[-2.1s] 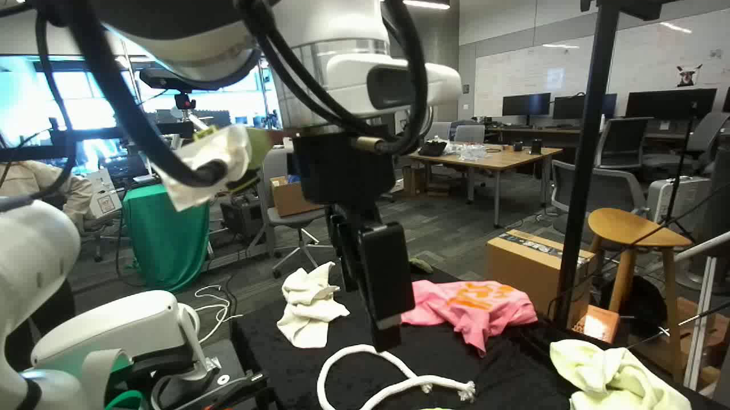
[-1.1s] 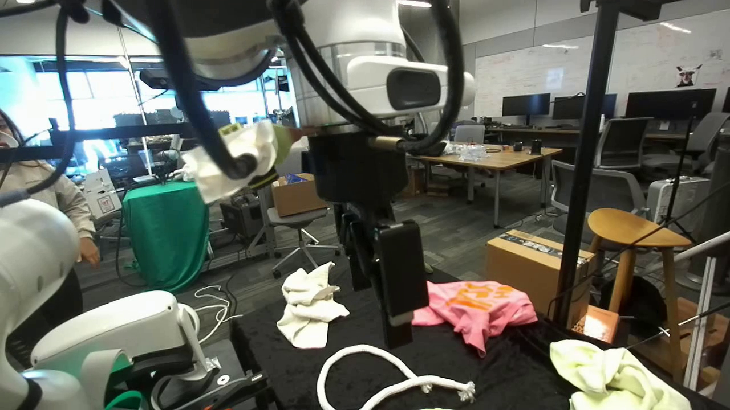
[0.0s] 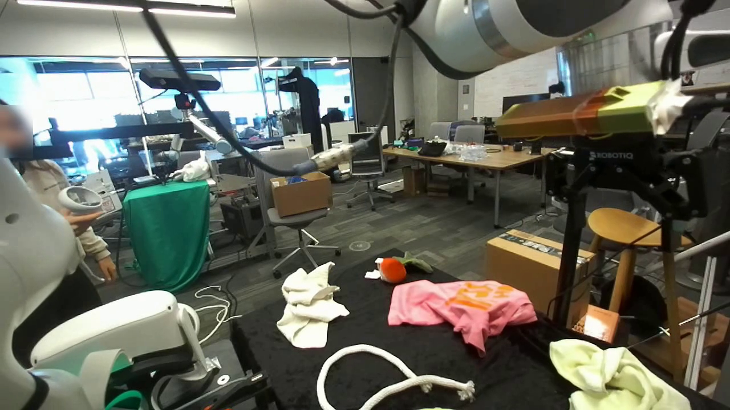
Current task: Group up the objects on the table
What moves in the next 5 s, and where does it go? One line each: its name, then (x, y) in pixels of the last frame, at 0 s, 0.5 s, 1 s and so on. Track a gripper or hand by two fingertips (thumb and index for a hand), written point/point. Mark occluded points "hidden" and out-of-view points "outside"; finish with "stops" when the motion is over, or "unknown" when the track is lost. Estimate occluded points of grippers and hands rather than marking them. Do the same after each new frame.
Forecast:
light green towel: (616, 380) (616, 380) (616, 380) (616, 380) (616, 381) (616, 382) (616, 383) (623, 380) (637, 371) (651, 363) (660, 351)
white VR controller: (80, 202) (83, 236) (81, 271) (78, 290) (76, 301) hidden hidden hidden hidden hidden hidden
human hand on the left: (82, 216)/(102, 213) (84, 247)/(100, 249) (83, 279)/(102, 282) (74, 297)/(91, 302) (68, 307)/(84, 314) outside outside outside outside outside outside
gripper: (674, 249)/(585, 230) (685, 278)/(607, 256) (685, 337)/(612, 307) (666, 372)/(600, 335) (667, 398)/(603, 357) outside/(595, 375) outside/(600, 391) (628, 409)/(620, 403) (642, 393)/(636, 390) (670, 353)/(665, 351) (684, 318)/(678, 316)

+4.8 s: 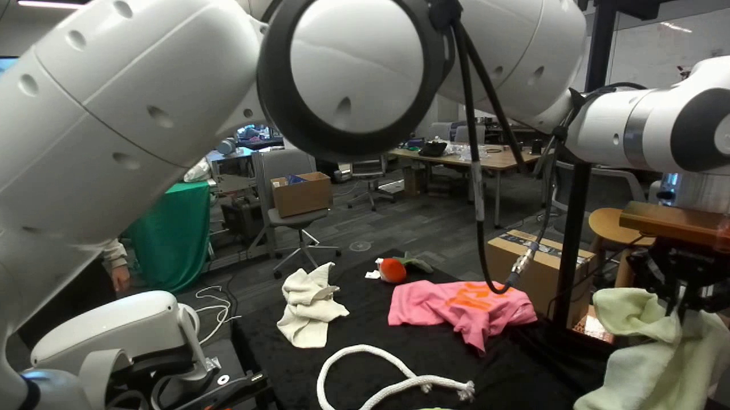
light green towel: (658, 356) (659, 343) (618, 341) (558, 334) (498, 327) (439, 321) (386, 315) (373, 331) (386, 361) stops
white VR controller: hidden hidden hidden hidden hidden (28, 147) (63, 170) (78, 181) (87, 182) (105, 174) (130, 178)
human hand on the left: outside outside outside outside outside (32, 158)/(49, 164) (64, 173)/(81, 175) (77, 187)/(93, 190) (83, 186)/(98, 190) (105, 179)/(124, 180) (131, 183)/(147, 186)
human hand on the right: (115, 284)/(122, 293) (117, 281)/(124, 290) (114, 280)/(120, 288) (108, 282)/(114, 290) (102, 283)/(108, 292) (96, 285)/(103, 294) (96, 285)/(103, 294) (101, 284)/(107, 293) (105, 283)/(111, 290) (110, 280)/(117, 287) (112, 278)/(118, 284)
gripper: (681, 330)/(676, 328) (672, 306)/(667, 305) (621, 305)/(617, 304) (566, 311)/(563, 310) (507, 312)/(503, 310) (435, 264)/(432, 264) (377, 259)/(375, 259) (367, 280)/(365, 280) (388, 287)/(366, 284) (411, 265)/(368, 261) (396, 233)/(358, 235)

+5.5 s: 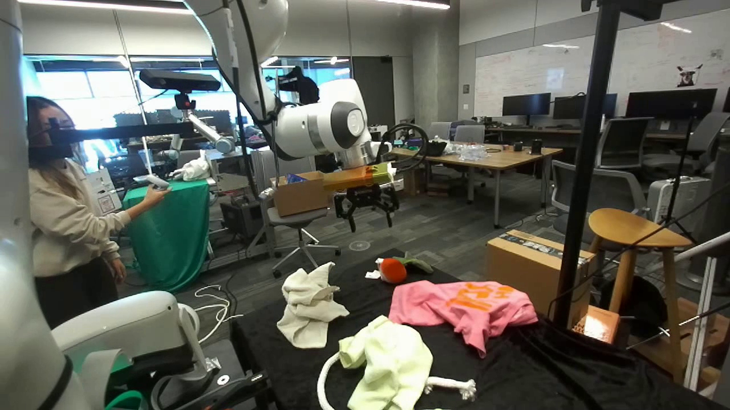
white VR controller: (153, 182) (164, 190) (173, 195) (181, 197) (181, 204) (178, 213) (176, 216) (172, 214) (167, 214) hidden hidden
human hand on the left: (154, 187)/(168, 191) (163, 195)/(178, 197) (172, 199)/(187, 203) (179, 202)/(194, 204) (179, 208)/(194, 210) (176, 217)/(191, 219) (174, 220)/(189, 223) (170, 219)/(184, 221) (161, 219)/(176, 221) (139, 226)/(151, 227) (139, 221)/(151, 223)
human hand on the right: (114, 276)/(120, 282) (112, 278)/(117, 286) (108, 277)/(114, 284) (115, 272)/(122, 279) (123, 267)/(129, 274) (125, 265)/(132, 272) (127, 265)/(134, 272) (131, 263)/(138, 270) stops
gripper: (390, 224)/(356, 230) (395, 232)/(363, 237) (397, 239)/(367, 244) (399, 231)/(372, 237) (401, 232)/(374, 237) (411, 247)/(384, 252) (421, 257)/(395, 261) (419, 261)/(393, 263) (408, 261)/(383, 261) (408, 265)/(383, 263) (411, 269)/(386, 266)

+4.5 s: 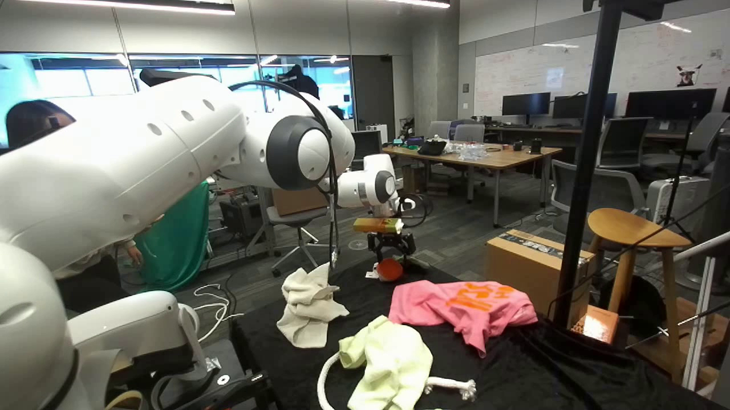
orange plush carrot: (396, 269) (396, 269) (397, 270) (398, 270) (398, 270) (398, 270) (398, 270) (398, 270) (396, 267) (403, 263) (423, 278)
white VR controller: hidden hidden (144, 214) (153, 211) (158, 214) (162, 216) (164, 217) (159, 214) hidden (105, 190) (88, 195)
human hand on the left: (139, 227)/(151, 228) (139, 221)/(151, 223) (140, 219)/(153, 221) (150, 217)/(165, 218) (154, 219)/(168, 222) (158, 222)/(173, 224) (160, 223)/(175, 225) (155, 219)/(169, 221) (143, 199)/(154, 201) (116, 194)/(130, 198) (83, 203)/(100, 207)
human hand on the right: (131, 260)/(138, 266) (131, 260)/(137, 266) (129, 258)/(135, 265) (126, 257)/(132, 264) (127, 257)/(134, 264) (127, 259)/(133, 265) (125, 260)/(132, 267) (124, 261)/(131, 268) (125, 265)/(132, 272) (125, 271)/(132, 278) (121, 277)/(128, 285)
gripper: (407, 264)/(383, 262) (411, 269)/(386, 266) (400, 275)/(375, 271) (397, 279)/(371, 276) (402, 270)/(376, 266) (401, 269)/(376, 264) (401, 269)/(378, 264) (396, 270)/(386, 268) (389, 267)/(386, 267) (394, 255)/(391, 255) (413, 271)/(410, 271)

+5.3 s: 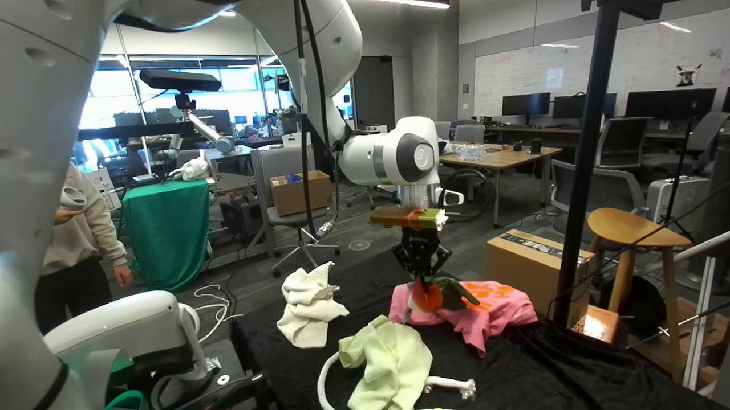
orange plush carrot: (437, 295) (458, 353) (451, 376) (442, 377) (440, 382) stops
white VR controller: (71, 200) (60, 216) (61, 218) (67, 215) (86, 208) (116, 207) (133, 218) (145, 231) (145, 240) stops
human hand on the left: (67, 208)/(83, 212) (57, 223)/(65, 227) (57, 224)/(67, 228) (64, 223)/(79, 227) (85, 215)/(106, 217) (114, 212)/(137, 211) (131, 223)/(153, 222) (143, 237)/(162, 237) (140, 246)/(161, 247) (137, 247)/(155, 249) (134, 247)/(152, 250)
human hand on the right: (117, 281)/(124, 289) (104, 287)/(110, 295) (102, 287)/(108, 294) (103, 286)/(110, 293) (108, 283)/(115, 290) (114, 277)/(121, 284) (117, 273)/(124, 280) stops
gripper: (425, 292)/(421, 291) (446, 345)/(441, 343) (438, 372)/(433, 370) (426, 368)/(420, 365) (444, 364)/(413, 349) (465, 303)/(426, 291) (452, 271)/(421, 263) (452, 283)/(425, 275) (472, 296)/(447, 286) (478, 308)/(453, 298) (474, 313)/(458, 306)

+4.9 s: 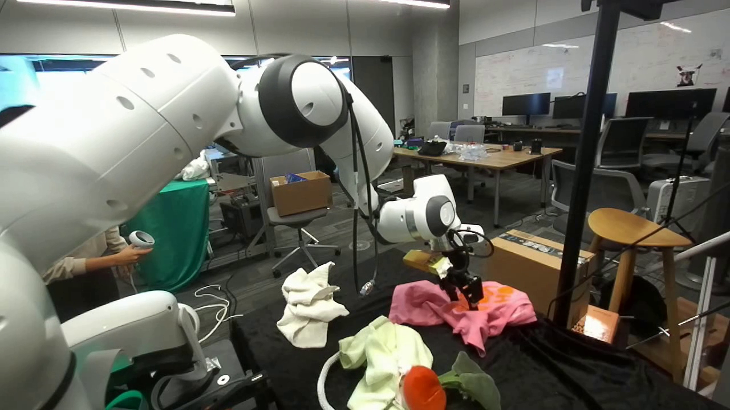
pink shirt with orange print: (463, 311) (464, 312) (465, 312) (467, 308) (465, 309) (464, 307) (463, 305) (455, 350) (447, 373) (450, 377) (450, 379)
white VR controller: (140, 241) (139, 240) hidden hidden (57, 169) (46, 167) (33, 165) (45, 197) (60, 200) (66, 194) (78, 193)
human hand on the left: (135, 247)/(152, 251) (134, 246)/(151, 249) outside outside (57, 171)/(78, 173) (44, 170)/(64, 172) (30, 169)/(49, 170) (46, 203)/(66, 209) (58, 208)/(81, 212) (64, 202)/(86, 204) (77, 198)/(99, 196)
gripper: (475, 313)/(457, 305) (469, 311)/(464, 310) (467, 308)/(465, 308) (472, 283)/(469, 283) (469, 267)/(466, 267) (464, 255)/(461, 255) (464, 251)/(460, 250) (459, 297)/(456, 296) (454, 342)/(442, 335) (474, 340)/(437, 322) (480, 293)/(436, 287)

